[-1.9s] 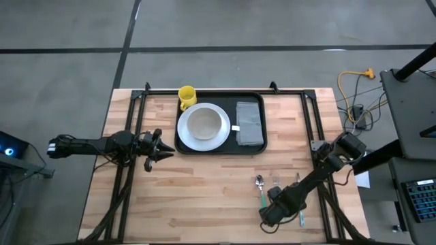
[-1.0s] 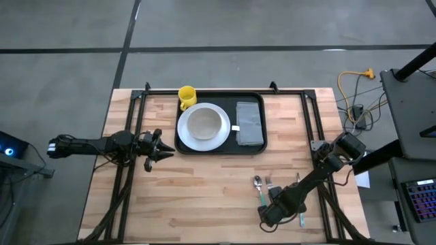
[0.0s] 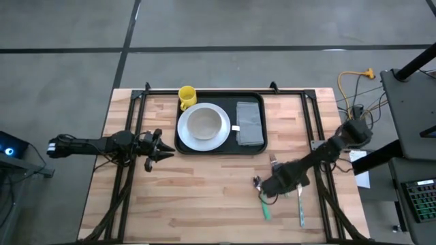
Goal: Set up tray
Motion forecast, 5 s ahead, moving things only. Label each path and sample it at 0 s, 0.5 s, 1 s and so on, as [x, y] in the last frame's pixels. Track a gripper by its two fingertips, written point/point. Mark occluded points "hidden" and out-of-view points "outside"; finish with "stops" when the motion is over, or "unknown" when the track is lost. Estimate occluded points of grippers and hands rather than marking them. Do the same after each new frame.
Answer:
fork with teal handle: [279, 175] [282, 157] [269, 133] [255, 119] [251, 117] [250, 120] stops
robot's right gripper: [285, 190]/[286, 190] [286, 173]/[287, 173] [268, 145]/[269, 145] [252, 130]/[253, 130] [252, 131]/[253, 131] [250, 134]/[251, 134] [252, 138]/[253, 138] [251, 136]/[252, 136] [250, 137]/[254, 137] [247, 136]/[252, 136] [245, 137]/[249, 137]

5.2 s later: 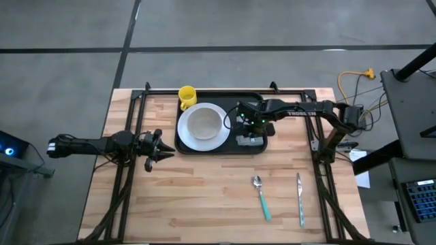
spoon with teal handle: [262, 198] [262, 198] [262, 198] [262, 198] [262, 198] [262, 198] [262, 198] [264, 198] [264, 197] [250, 189] [244, 169]
robot's right gripper: [244, 138]/[249, 138] [243, 159]/[248, 158] [252, 190]/[257, 189] [258, 200]/[262, 199] [255, 198]/[260, 196] [260, 193]/[264, 191] [260, 196]/[266, 194] [262, 200]/[266, 198] [264, 197]/[265, 197] [250, 190]/[251, 190] [235, 169]/[235, 169]

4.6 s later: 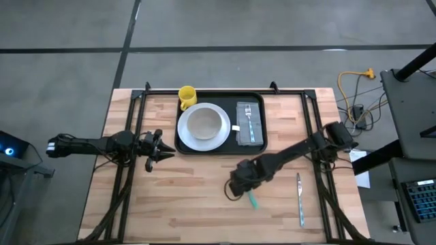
spoon with teal handle: [247, 186] [243, 165] [240, 144] [239, 130] [242, 128] [244, 125] stops
robot's right gripper: [246, 188]/[247, 188] [233, 163]/[234, 163] [235, 141]/[236, 141] [240, 129]/[241, 129] [242, 127]/[243, 127] [243, 125]/[244, 125] [243, 123]/[244, 123] [243, 123]/[244, 123] [242, 124]/[245, 124] [240, 127]/[244, 127] [239, 129]/[242, 129]

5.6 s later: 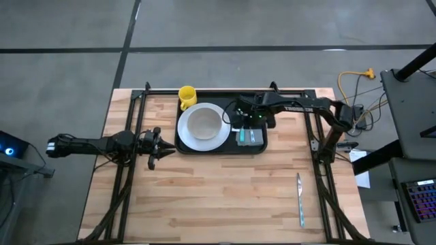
robot's right gripper: [247, 129]/[250, 129] [257, 138]/[260, 138] [263, 144]/[266, 143] [264, 150]/[267, 149] [270, 158]/[273, 158] [283, 173]/[285, 173] [308, 202]/[311, 201] [308, 211]/[312, 211] [299, 212]/[302, 212] stops

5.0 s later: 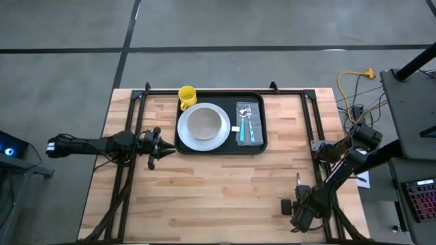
knife with teal handle: [300, 199] [300, 199] [300, 199] [298, 199] [293, 186] [281, 166] [270, 149] [267, 136] [265, 127] [262, 124] [259, 120]
robot's right gripper: [300, 213]/[303, 213] [300, 212]/[303, 212] [299, 211]/[302, 211] [300, 210]/[300, 210] [295, 198]/[295, 198] [281, 178]/[281, 178] [268, 160]/[268, 160] [267, 148]/[267, 148] [263, 138]/[263, 138] [256, 131]/[256, 131] [256, 130]/[257, 130]

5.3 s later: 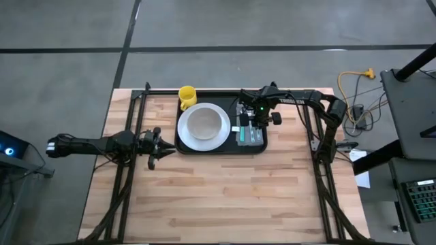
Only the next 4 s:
robot's right gripper: [257, 129]/[257, 129] [257, 129]/[257, 129] [258, 133]/[258, 133] [257, 133]/[258, 133] [255, 133]/[257, 133] [249, 129]/[253, 129] [241, 124]/[244, 124] [225, 141]/[227, 140] [224, 155]/[225, 153]

